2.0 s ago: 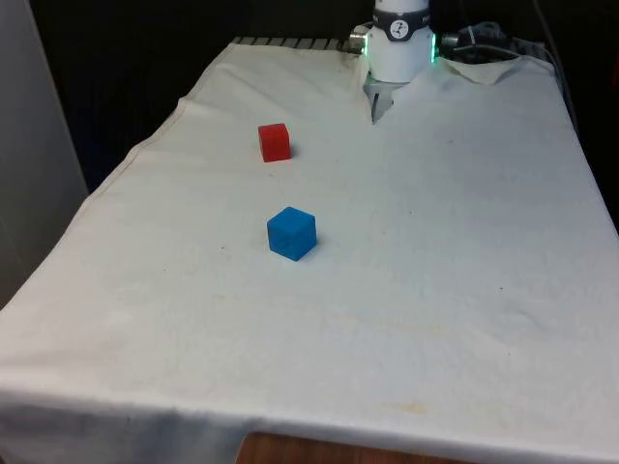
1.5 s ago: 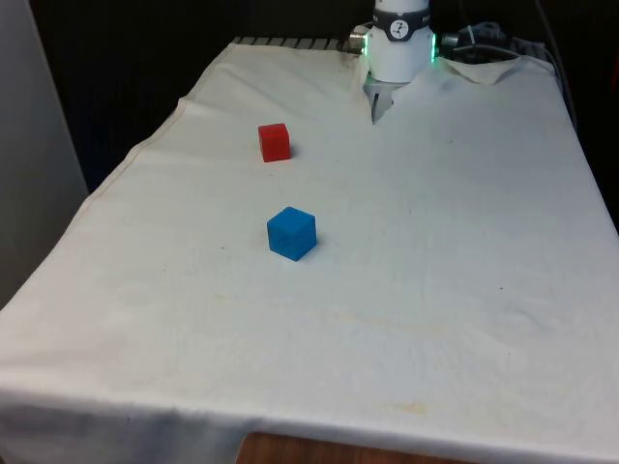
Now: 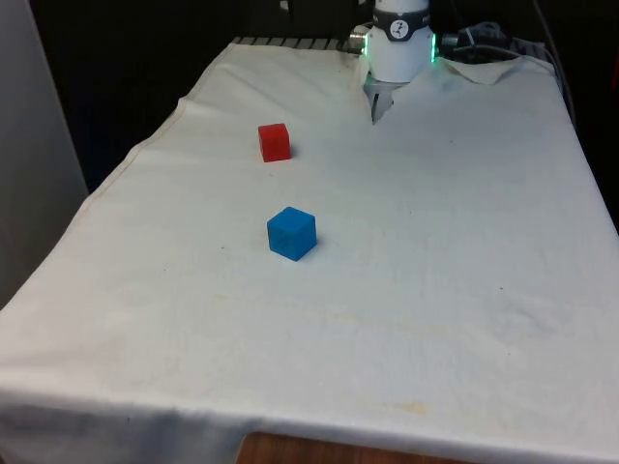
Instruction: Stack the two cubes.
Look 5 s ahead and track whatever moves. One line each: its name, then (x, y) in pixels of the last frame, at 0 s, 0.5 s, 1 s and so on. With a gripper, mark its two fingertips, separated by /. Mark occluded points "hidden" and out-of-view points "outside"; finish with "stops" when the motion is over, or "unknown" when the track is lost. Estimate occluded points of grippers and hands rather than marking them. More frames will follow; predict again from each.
black two-finger gripper: (292, 23)/(353, 17) (281, 43)/(342, 37) (268, 55)/(326, 48) (260, 67)/(317, 62) (252, 80)/(309, 75) (245, 92)/(300, 88) (245, 110)/(298, 107) (242, 125)/(293, 124) (238, 134)/(289, 136) stops

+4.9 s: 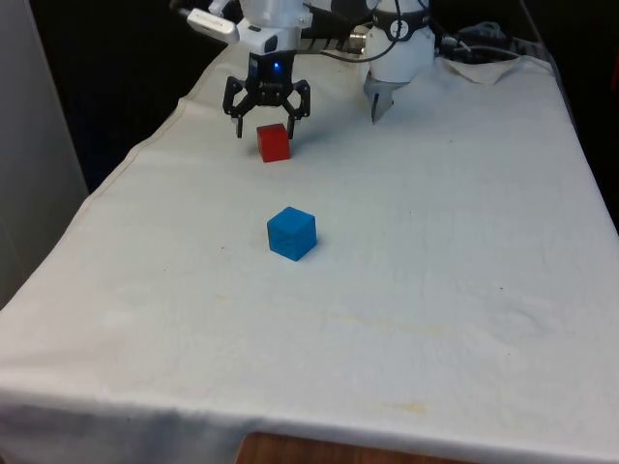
red cube: (274, 142) (274, 142) (274, 142) (274, 142) (274, 142) (274, 142) (271, 143) (268, 130) (265, 118) (265, 106) (272, 98)
black two-finger gripper: (240, 136)/(290, 138) (239, 137)/(290, 137) (240, 140)/(291, 139) (241, 143)/(292, 141) (243, 144)/(292, 142) (249, 149)/(291, 146) (254, 150)/(286, 146) (251, 138)/(284, 133) (249, 126)/(282, 121) (248, 115)/(284, 109) (254, 108)/(291, 102)

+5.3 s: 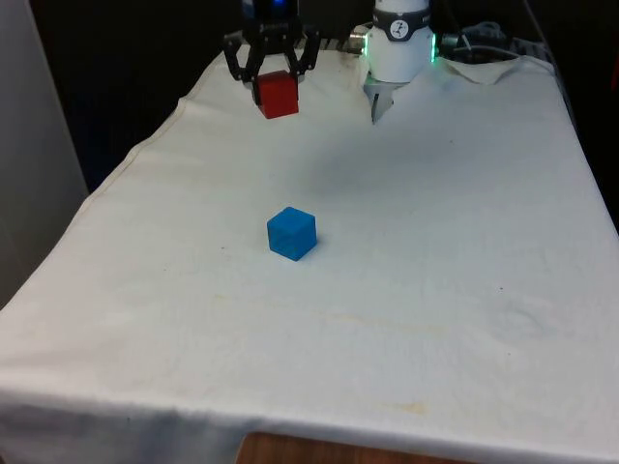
red cube: (277, 94) (283, 102) (288, 116) (289, 143) (286, 169) (286, 190) (286, 202) stops
black two-finger gripper: (258, 104)/(296, 98) (263, 112)/(303, 107) (267, 125)/(309, 120) (268, 152)/(311, 147) (265, 178)/(307, 172) (266, 199)/(307, 193) (266, 210)/(307, 203) (265, 214)/(306, 206) (254, 212)/(313, 203) (249, 197)/(314, 189) (245, 166)/(313, 159)

